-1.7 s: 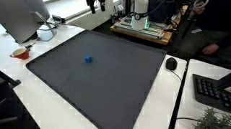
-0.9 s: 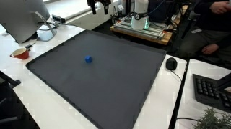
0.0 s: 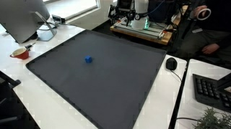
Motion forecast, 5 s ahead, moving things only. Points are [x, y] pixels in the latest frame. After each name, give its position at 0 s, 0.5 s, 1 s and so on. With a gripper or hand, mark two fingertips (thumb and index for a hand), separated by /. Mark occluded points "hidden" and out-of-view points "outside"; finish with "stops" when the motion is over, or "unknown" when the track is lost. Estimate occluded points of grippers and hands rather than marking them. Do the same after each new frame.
hand on the left: [205, 7]/[204, 13] [211, 17]/[210, 22] [212, 18]/[212, 24] [209, 17]/[210, 23] [209, 19]/[208, 24] [215, 15]/[214, 21] [213, 18]/[212, 25] [207, 26]/[206, 33] [206, 27]/[205, 33] stops
gripper: [112, 24]/[125, 26] [114, 27]/[126, 27] [114, 34]/[124, 33] [111, 39]/[118, 36] [108, 42]/[114, 37] [106, 49]/[107, 42] [105, 51]/[107, 43] [103, 56]/[104, 48] [98, 61]/[99, 52] [96, 62]/[98, 53] [91, 62]/[93, 54]

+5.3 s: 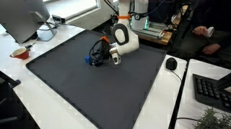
blue cube: [88, 59] [86, 60] [86, 60] [87, 60] [85, 58] [85, 57] [85, 57] [85, 56] [85, 56] [85, 57] [87, 58]
hand on the left: [206, 28]/[204, 34] [206, 28]/[204, 34] [209, 25]/[208, 32] [212, 19]/[210, 25] [212, 18]/[210, 24] [212, 17]/[210, 24] [212, 16]/[210, 23] [212, 16]/[210, 23] [212, 16]/[210, 23] [211, 18]/[210, 24] [209, 20]/[209, 27]
gripper: [90, 64]/[92, 55] [88, 63]/[89, 59] [88, 62]/[88, 59] [89, 62]/[89, 59] [88, 61]/[89, 58] [87, 59]/[88, 56] [88, 59]/[89, 56] [88, 59]/[89, 56] [88, 59]/[89, 56] [88, 59]/[89, 56] [89, 60]/[90, 57]

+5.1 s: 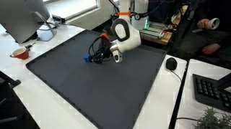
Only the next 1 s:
hand on the left: [209, 21]/[208, 28] [218, 5]/[218, 11] outside
gripper: [90, 61]/[90, 58] [91, 64]/[93, 59] [102, 60]/[103, 52]

